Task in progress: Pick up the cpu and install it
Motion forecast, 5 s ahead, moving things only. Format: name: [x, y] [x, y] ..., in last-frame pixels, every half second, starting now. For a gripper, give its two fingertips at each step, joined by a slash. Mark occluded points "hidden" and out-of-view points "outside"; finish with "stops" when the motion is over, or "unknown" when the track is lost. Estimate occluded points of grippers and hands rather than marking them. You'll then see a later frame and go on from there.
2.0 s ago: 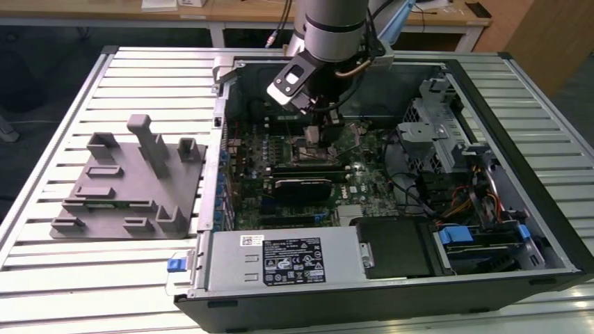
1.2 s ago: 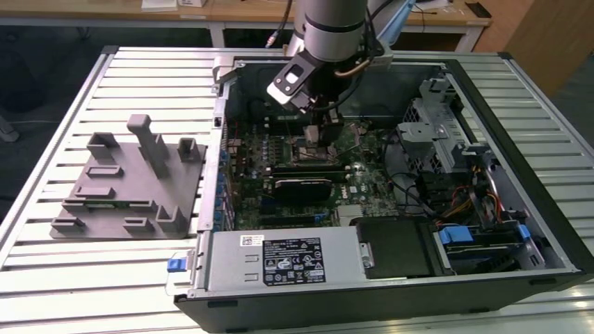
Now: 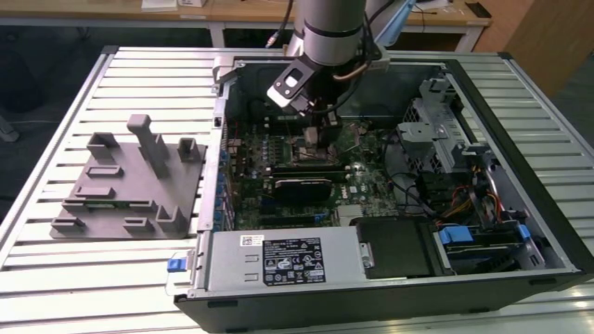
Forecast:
square silver CPU: [316, 135] [314, 136] [313, 138] [312, 140] [311, 142] [311, 144] stops
gripper: [321, 150]/[316, 132] [320, 152]/[315, 134] [317, 153]/[313, 136] [315, 156]/[311, 138] [314, 157]/[311, 140] [313, 159]/[310, 141] stops

